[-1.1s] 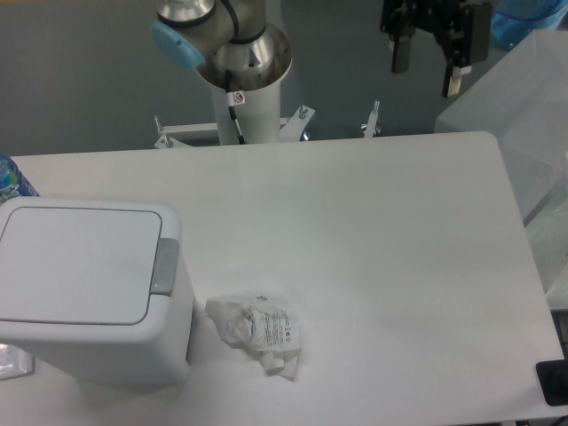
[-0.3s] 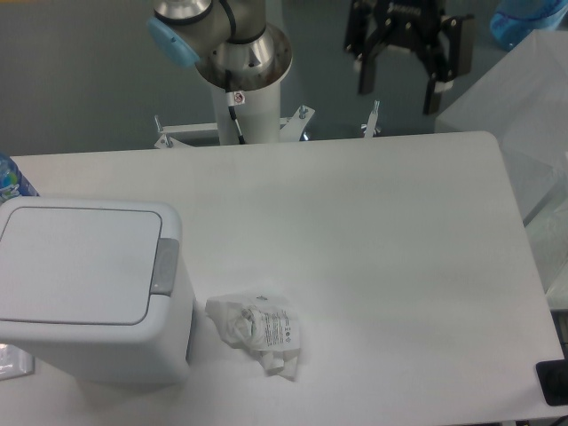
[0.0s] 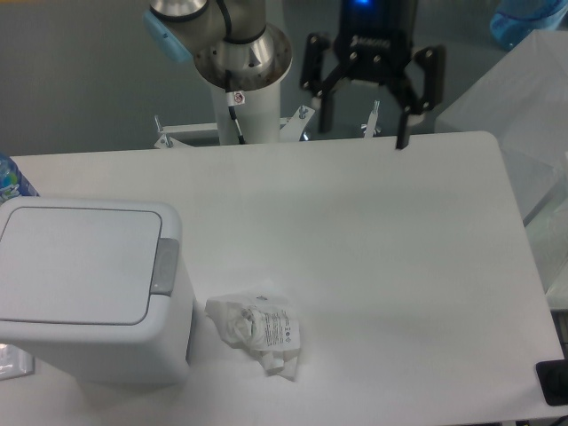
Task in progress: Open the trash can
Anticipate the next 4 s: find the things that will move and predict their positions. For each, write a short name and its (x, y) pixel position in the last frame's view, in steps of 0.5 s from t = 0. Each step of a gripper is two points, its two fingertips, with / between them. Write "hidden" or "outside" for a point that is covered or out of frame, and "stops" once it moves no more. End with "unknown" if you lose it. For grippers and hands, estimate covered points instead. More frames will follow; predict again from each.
white trash can lid: (77, 265) (77, 265) (77, 265) (77, 265) (77, 265) (77, 265) (77, 265) (77, 265) (34, 240)
gripper: (399, 149)/(326, 135) (337, 192)/(262, 178) (281, 275)/(207, 264) (265, 280)/(195, 271) (252, 281)/(182, 273) (246, 283)/(177, 275) stops

